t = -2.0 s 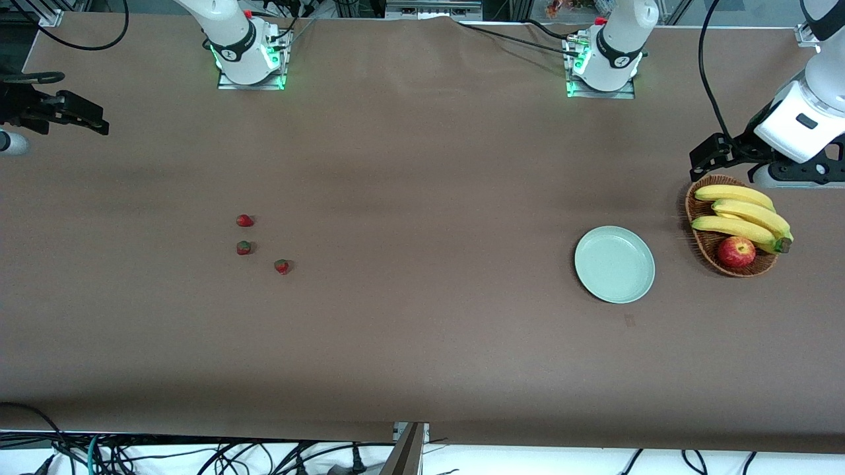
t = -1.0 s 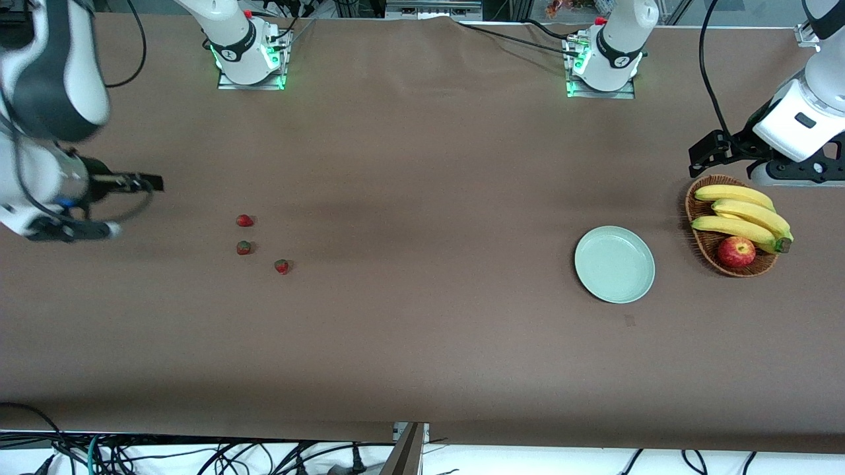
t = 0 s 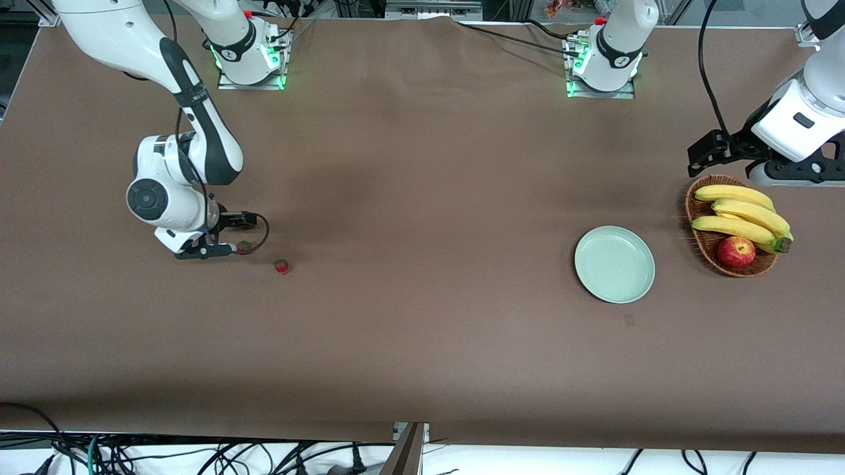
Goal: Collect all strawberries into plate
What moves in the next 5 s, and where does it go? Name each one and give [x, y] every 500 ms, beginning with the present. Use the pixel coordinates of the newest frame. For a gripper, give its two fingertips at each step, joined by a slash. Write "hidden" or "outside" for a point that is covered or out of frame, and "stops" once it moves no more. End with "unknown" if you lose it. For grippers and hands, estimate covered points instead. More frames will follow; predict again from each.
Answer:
red strawberry: [244, 220] [244, 220] [263, 221] [305, 222] [409, 224] [472, 232] [481, 235] [481, 235] hidden hidden hidden
robot's left gripper: [692, 172]/[744, 173] [691, 172]/[744, 173] [691, 172]/[744, 173] [691, 172]/[744, 173] [692, 172]/[745, 173] [692, 173]/[745, 173] [668, 177]/[716, 179] [600, 214]/[641, 217] [513, 240]/[549, 234] [469, 243]/[501, 234] [464, 241]/[492, 232]
robot's right gripper: [216, 227]/[250, 224] [224, 227]/[255, 224] [235, 226]/[248, 225] [282, 233]/[295, 232] [414, 226]/[426, 229] [473, 237]/[484, 240] [457, 243]/[486, 251] [363, 264]/[402, 267] [277, 269]/[315, 263] [219, 265]/[254, 257] [226, 255]/[259, 250]

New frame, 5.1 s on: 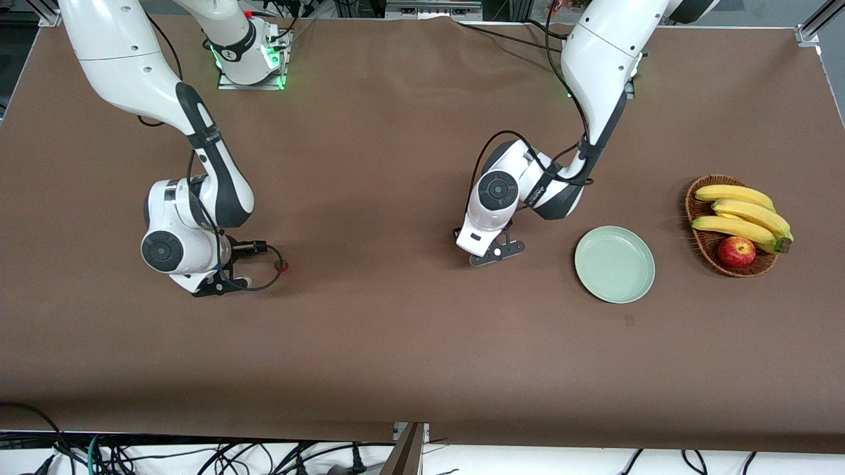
red strawberry: hidden hidden [516, 237] hidden hidden hidden hidden hidden [610, 257] stops
robot's left gripper: [465, 240]/[490, 232] [476, 238]/[487, 234] [539, 241]/[552, 239] [599, 250]/[613, 250] [609, 254]/[621, 255] [601, 254]/[629, 258] [569, 239]/[606, 244] [488, 231]/[524, 229] [469, 232]/[502, 229] [472, 236]/[497, 234] [483, 238]/[495, 237]
robot's right gripper: [226, 255]/[259, 249] [237, 252]/[249, 250] [261, 251]/[272, 248] [369, 239]/[381, 239] [465, 235]/[476, 237] [474, 243]/[491, 246] [398, 263]/[435, 265] [309, 273]/[346, 268] [258, 272]/[293, 262] [258, 272]/[292, 262] [270, 269]/[287, 264]

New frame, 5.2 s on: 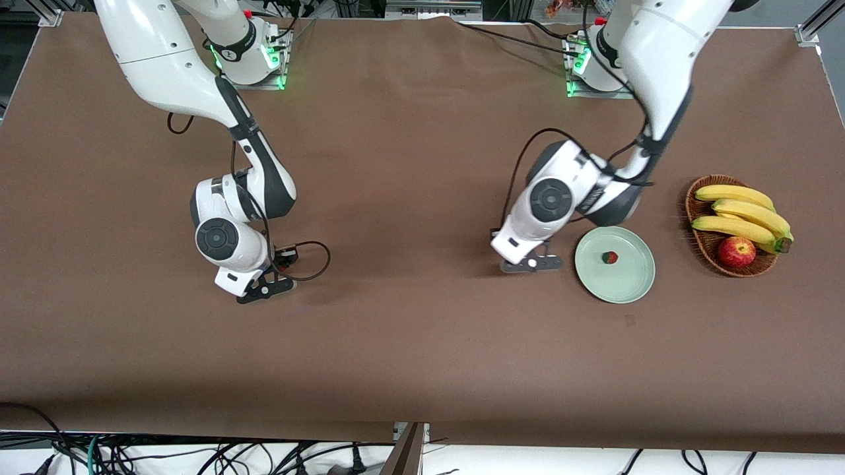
red strawberry: [281, 267] [341, 256] [456, 228] [474, 230] [490, 233] hidden hidden hidden hidden hidden hidden
robot's left gripper: [507, 241]/[519, 240] [588, 249]/[601, 251] [628, 253]/[639, 258] [624, 257]/[643, 268] [617, 246]/[653, 262] [537, 233]/[574, 240] [483, 231]/[517, 238] [481, 228]/[508, 235] [499, 235]/[510, 238] [575, 243]/[587, 247] [605, 271]/[616, 277]
robot's right gripper: [273, 269]/[284, 265] [330, 256]/[341, 255] [453, 228]/[464, 230] [489, 230]/[500, 232] [459, 244]/[490, 251] [349, 263]/[391, 264] [186, 235]/[235, 232] [97, 168]/[149, 169] [52, 119]/[106, 124] [59, 123]/[113, 126] [62, 125]/[116, 128]

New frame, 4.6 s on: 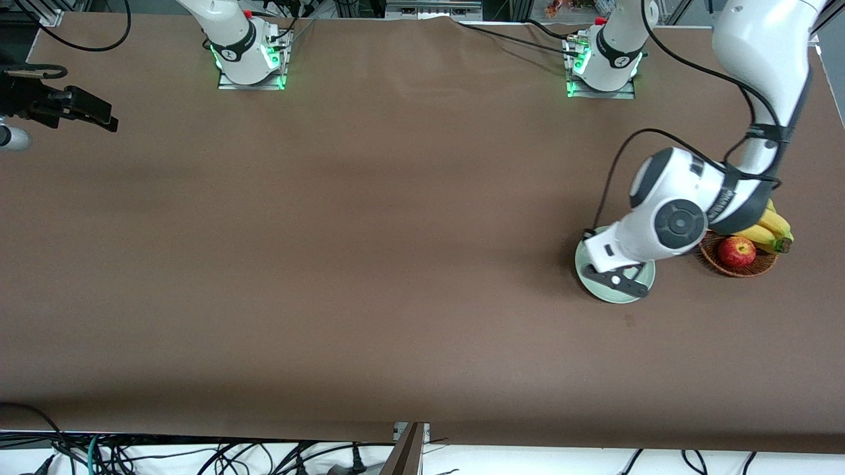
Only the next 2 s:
robot's left gripper: [591, 248]/[604, 252] [601, 271]/[612, 278] [614, 273]/[644, 289] [670, 237]/[720, 256] [694, 200]/[747, 208]

